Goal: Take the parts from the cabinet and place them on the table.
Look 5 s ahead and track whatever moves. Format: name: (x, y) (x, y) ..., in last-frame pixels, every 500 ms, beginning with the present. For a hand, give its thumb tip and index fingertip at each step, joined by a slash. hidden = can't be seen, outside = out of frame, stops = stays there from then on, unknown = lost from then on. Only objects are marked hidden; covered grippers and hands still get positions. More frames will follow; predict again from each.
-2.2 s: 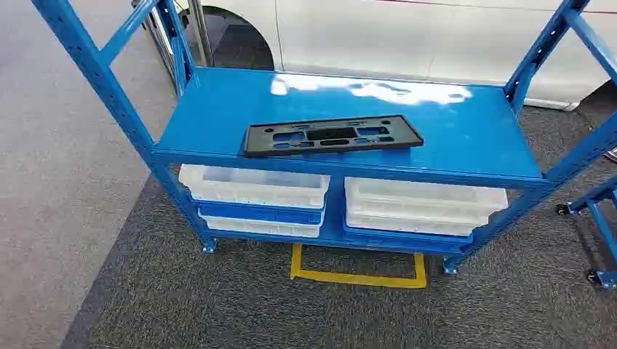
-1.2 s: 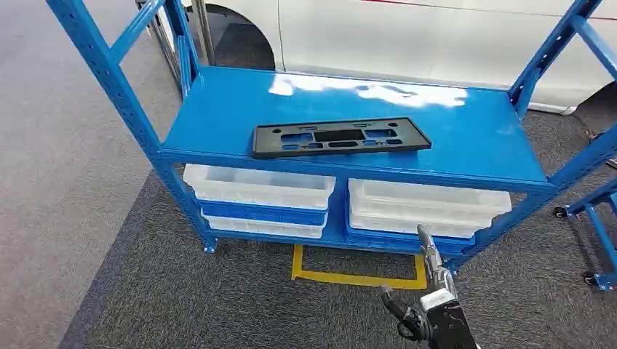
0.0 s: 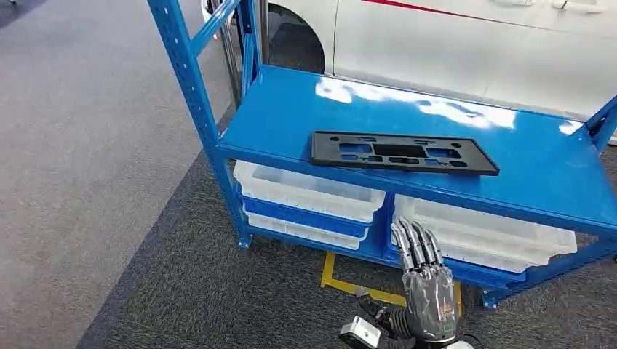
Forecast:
black license plate holder: (401, 153) (405, 158) (409, 162) (414, 167) (424, 178) (431, 189) (434, 202) (429, 206) (428, 200) stops
right robot hand: (360, 291)/(393, 225) (360, 278)/(389, 213) (360, 265)/(384, 202) (361, 252)/(380, 191) (373, 244)/(393, 186) (393, 237)/(416, 181) (417, 235)/(440, 179) (429, 230)/(446, 181) (431, 219)/(442, 182) (431, 208)/(437, 182) (425, 201)/(430, 181)

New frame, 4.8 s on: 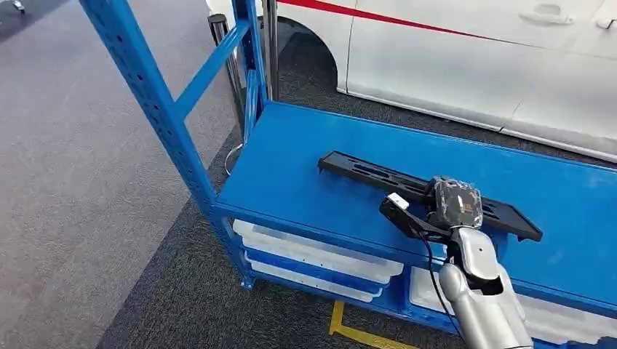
black license plate holder: (430, 196) (417, 194) (384, 180) (402, 208) (439, 262) (459, 298) (462, 315) (460, 322) (458, 331) (455, 340) (452, 347)
right robot hand: (427, 202)/(433, 180) (423, 198)/(426, 178) (429, 188)/(423, 166) (450, 194)/(444, 172) (454, 198)/(444, 189) (455, 229)/(443, 223) (462, 252)/(448, 251) (465, 269)/(450, 276) (475, 290)/(461, 299) (485, 312)/(471, 321) (494, 329)/(479, 339)

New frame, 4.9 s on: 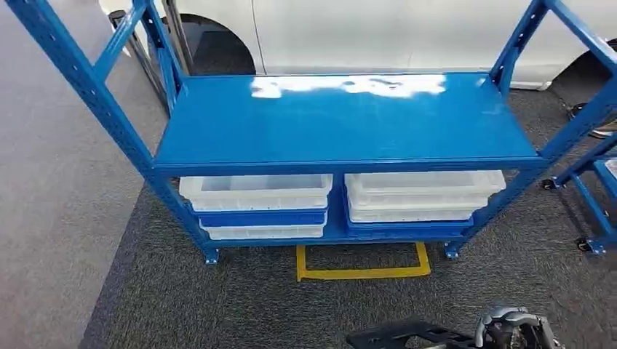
black license plate holder: (453, 347) (447, 345) (436, 344) (426, 346) hidden hidden (395, 348) (395, 348) (395, 348) (395, 348) (426, 347)
right robot hand: (494, 330)/(479, 339) (494, 329)/(479, 336) (486, 327)/(471, 335) (477, 328)/(462, 337) (472, 337)/(458, 345) (468, 343)/(453, 348) (469, 343)/(454, 348) (468, 340)/(454, 347) (466, 339)/(452, 347) (463, 339)/(449, 346) (443, 330)/(430, 339)
human hand on the left: outside outside outside outside (592, 171)/(583, 179) (556, 148)/(548, 157) (494, 119)/(486, 128) (440, 98)/(433, 106) (378, 89)/(371, 96) (338, 78)/(331, 85) (285, 76)/(279, 82)

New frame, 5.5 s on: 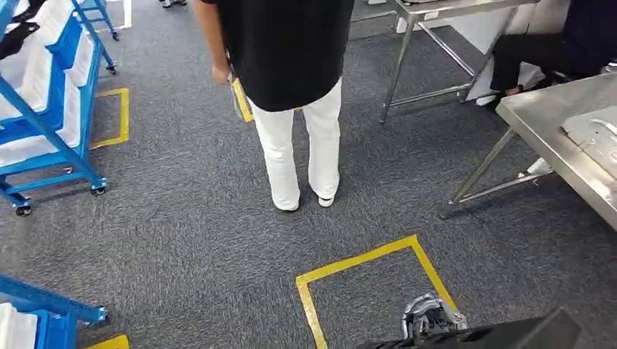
black license plate holder: (468, 345) (414, 348) (422, 348) (407, 348) (413, 348) (429, 338) (452, 295) (449, 247) (464, 220) (484, 190) (504, 161)
right robot hand: (417, 319)/(405, 331) (447, 333)/(432, 342) (449, 336)/(435, 345) (454, 337)/(441, 346) (461, 336)/(447, 345) (473, 327)/(462, 328) (489, 288)/(485, 269) (476, 236)/(472, 218) (483, 201)/(477, 183) (507, 172)/(501, 152) (530, 144)/(524, 122)
human hand on the left: (224, 77)/(217, 80) (157, 99)/(150, 104) (103, 118)/(94, 124) (35, 153)/(25, 160) outside outside outside outside outside outside outside

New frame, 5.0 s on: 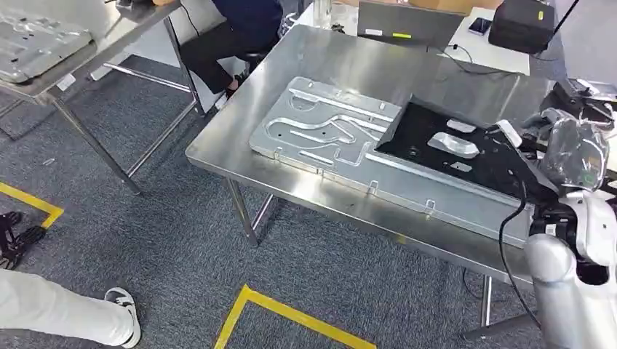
black license plate holder: (503, 162) (516, 149) (511, 166) (514, 177) (498, 184) (482, 185) (468, 184) (450, 182) (443, 174) (435, 165) (432, 151)
right robot hand: (529, 145)/(523, 122) (542, 135)/(533, 109) (538, 157)/(535, 133) (546, 162)/(547, 136) (550, 173)/(570, 130) (540, 179)/(566, 136) (535, 181)/(564, 137) (538, 185)/(576, 127) (543, 229)/(565, 167) (548, 273)/(555, 206) (549, 296)/(549, 237)

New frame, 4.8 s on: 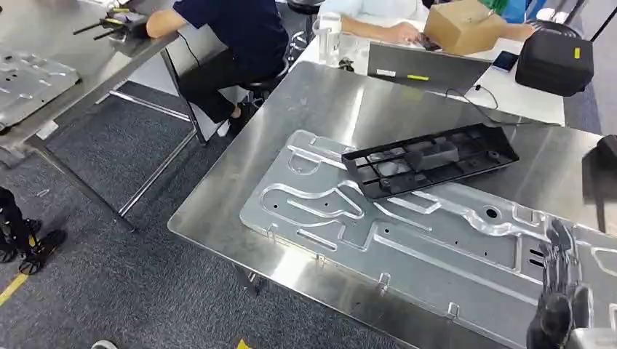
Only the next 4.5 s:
black license plate holder: (431, 160) (433, 138) (428, 117) (430, 100) (429, 78) (455, 72) (507, 82) (561, 103) (612, 127) hidden
right robot hand: (551, 299)/(549, 229) (545, 292)/(550, 249) (533, 305)/(542, 282) outside outside outside outside outside outside outside
human hand on the left: outside outside outside outside outside outside outside outside (104, 137)/(94, 142) (180, 115)/(171, 118)

